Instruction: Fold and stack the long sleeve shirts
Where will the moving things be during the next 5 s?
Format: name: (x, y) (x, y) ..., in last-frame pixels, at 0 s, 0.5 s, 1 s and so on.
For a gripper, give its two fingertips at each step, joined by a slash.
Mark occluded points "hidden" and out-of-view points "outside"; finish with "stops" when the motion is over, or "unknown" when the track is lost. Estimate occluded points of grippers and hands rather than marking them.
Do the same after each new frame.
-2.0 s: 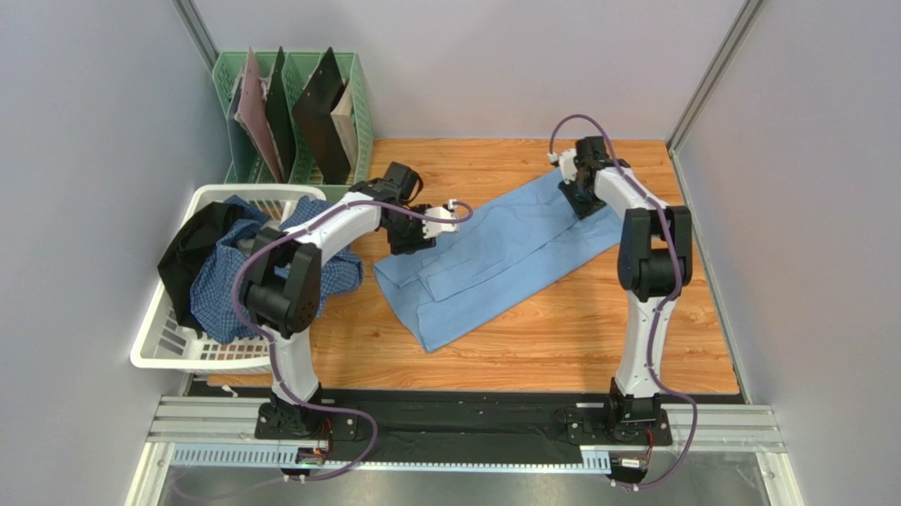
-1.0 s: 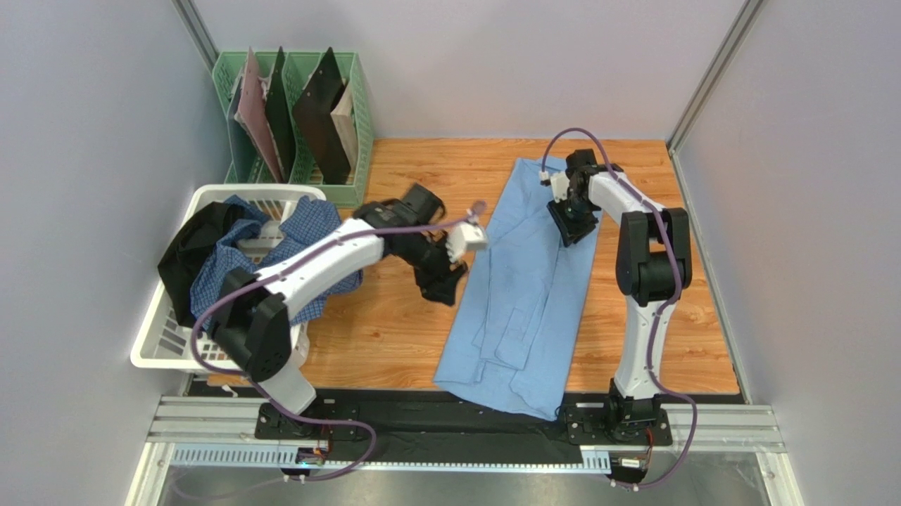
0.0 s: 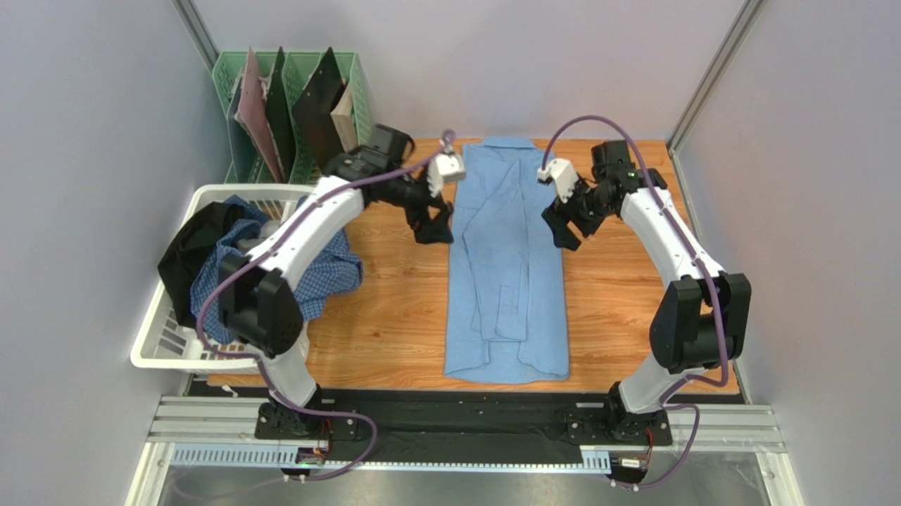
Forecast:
light blue long sleeve shirt: (505, 263) (503, 262) (501, 260) (500, 259) (500, 259) (500, 259) (497, 261) (492, 264) (491, 263) (490, 242) (490, 229)
robot's left gripper: (446, 210)/(454, 240) (458, 263)/(457, 289) (436, 257)/(436, 280) (435, 317)/(427, 344) (447, 348)/(435, 373) (448, 357)/(444, 363) (446, 363)/(446, 363) (441, 365)/(441, 365) (439, 358)/(439, 358) (452, 277)/(452, 277) (450, 221)/(450, 221)
robot's right gripper: (556, 244)/(574, 221) (544, 286)/(555, 265) (534, 280)/(547, 261) (546, 320)/(548, 295) (554, 379)/(546, 353) (551, 369)/(548, 361) (552, 360)/(552, 360) (559, 361)/(559, 361) (556, 354)/(556, 354) (544, 271)/(544, 271) (527, 219)/(527, 219)

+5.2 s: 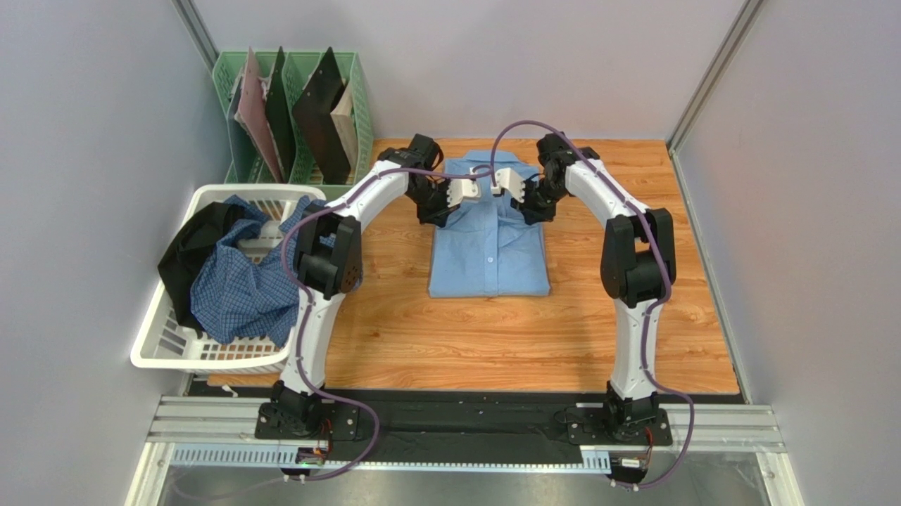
robot's left gripper: (446, 226)/(446, 226) (430, 201)/(436, 216) (460, 269)/(469, 272) (459, 257)/(468, 258) (456, 255)/(465, 255) (455, 247)/(465, 247) (449, 246)/(460, 246) (437, 231)/(446, 231) (429, 225)/(439, 227) stops
robot's right gripper: (528, 222)/(528, 222) (538, 217)/(550, 198) (494, 271)/(510, 277) (489, 251)/(506, 265) (487, 239)/(504, 257) (483, 209)/(496, 229) (483, 197)/(494, 218) (510, 206)/(520, 212) (521, 225)/(532, 228) (527, 228)/(535, 229) (529, 230)/(537, 231)

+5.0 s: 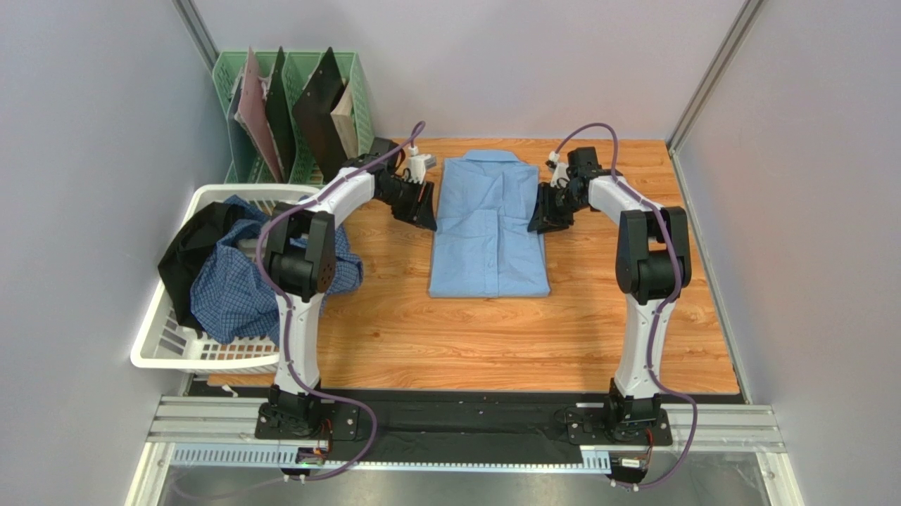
light blue long sleeve shirt: (490, 228) (490, 228) (490, 228) (490, 228) (490, 228) (488, 229) (487, 230) (487, 231) (487, 231) (487, 231) (486, 256)
robot's left gripper: (426, 226)/(436, 229) (424, 224)/(434, 227) (426, 225)/(436, 227) (429, 238)/(442, 239) (471, 290)/(480, 284) (457, 297)/(467, 286) (441, 294)/(453, 288) (452, 282)/(464, 277) (443, 281)/(454, 277) (465, 232)/(476, 229) (446, 266)/(456, 260)
robot's right gripper: (529, 230)/(537, 231) (527, 230)/(527, 230) (536, 228)/(536, 228) (525, 228)/(552, 234) (472, 274)/(490, 288) (476, 273)/(490, 292) (512, 275)/(526, 295) (503, 282)/(518, 300) (509, 269)/(524, 289) (491, 225)/(501, 236) (494, 254)/(501, 264)

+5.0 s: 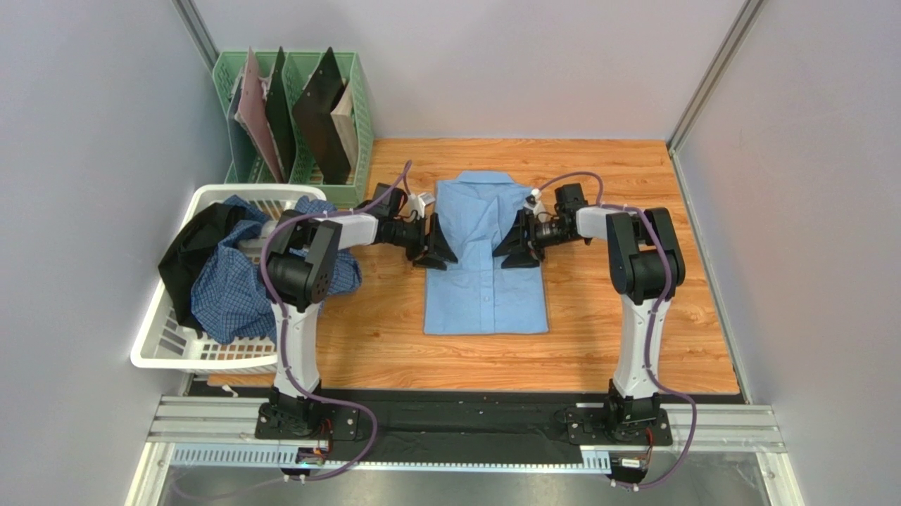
light blue long sleeve shirt: (486, 256) (484, 260) (485, 262) (486, 265) (486, 267) (487, 283) (483, 287) (486, 287) (479, 292) (475, 312) (474, 316)
robot's left gripper: (446, 267)/(456, 260) (436, 252)/(447, 249) (422, 261)/(433, 265) (445, 330)/(445, 352) (470, 335)/(468, 347) (472, 347)/(472, 347) (467, 306)/(467, 306) (475, 286)/(475, 286) (466, 300)/(466, 301) (465, 300)/(464, 315) (471, 309)/(466, 328)
robot's right gripper: (494, 254)/(501, 264) (470, 244)/(475, 248) (466, 255)/(471, 259) (473, 258)/(477, 260) (482, 275)/(485, 275) (481, 297)/(484, 297) (483, 323)/(486, 323) (500, 245)/(505, 245) (495, 281)/(499, 282) (490, 272)/(496, 273) (485, 252)/(492, 252)

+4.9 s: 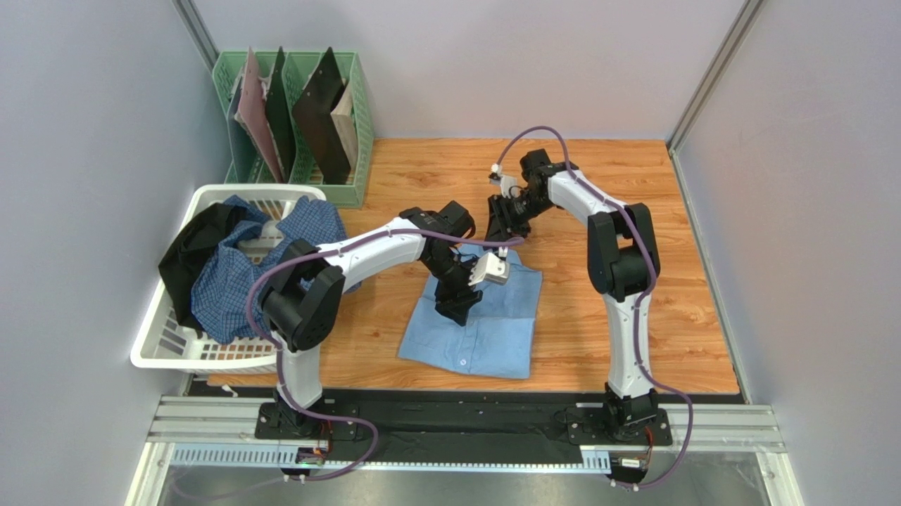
light blue long sleeve shirt: (474, 316) (474, 316) (478, 310) (476, 298) (478, 291) (479, 291) (480, 291) (484, 290) (492, 290) (495, 300) (488, 316)
robot's left gripper: (470, 306)/(466, 326) (470, 323)/(470, 323) (474, 294)/(474, 294) (476, 263)/(476, 263) (472, 241)/(472, 254) (426, 227)/(436, 234) (431, 244)/(441, 248) (445, 242)/(445, 242) (455, 238)/(455, 238) (431, 286)/(431, 286) (444, 262)/(446, 272)
robot's right gripper: (484, 249)/(492, 249) (482, 260)/(489, 260) (483, 262)/(489, 261) (484, 264)/(489, 264) (501, 239)/(511, 238) (507, 257)/(520, 253) (524, 274)/(532, 272) (531, 270)/(531, 270) (543, 269)/(543, 269) (525, 290)/(525, 289) (507, 257)/(511, 257)

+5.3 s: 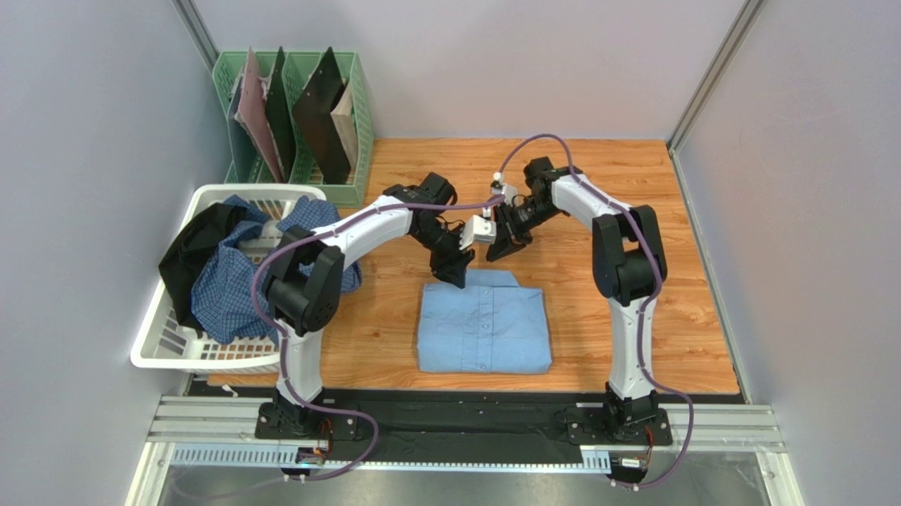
light blue long sleeve shirt: (484, 325) (484, 325) (484, 321) (482, 314) (481, 312) (480, 295) (479, 283) stops
robot's left gripper: (465, 274)/(464, 287) (472, 286)/(471, 295) (474, 279)/(474, 279) (474, 272)/(474, 272) (449, 242)/(454, 254) (434, 281)/(438, 284) (421, 243)/(441, 259) (455, 273)/(469, 290) (454, 316)/(467, 310) (452, 284)/(463, 284) (445, 277)/(458, 269)
robot's right gripper: (487, 259)/(489, 260) (482, 277)/(483, 277) (483, 279)/(484, 279) (489, 276)/(490, 276) (517, 254)/(526, 253) (505, 286)/(512, 287) (499, 247)/(522, 249) (475, 272)/(494, 281) (477, 297)/(492, 316) (490, 254)/(503, 269) (489, 245)/(503, 259)

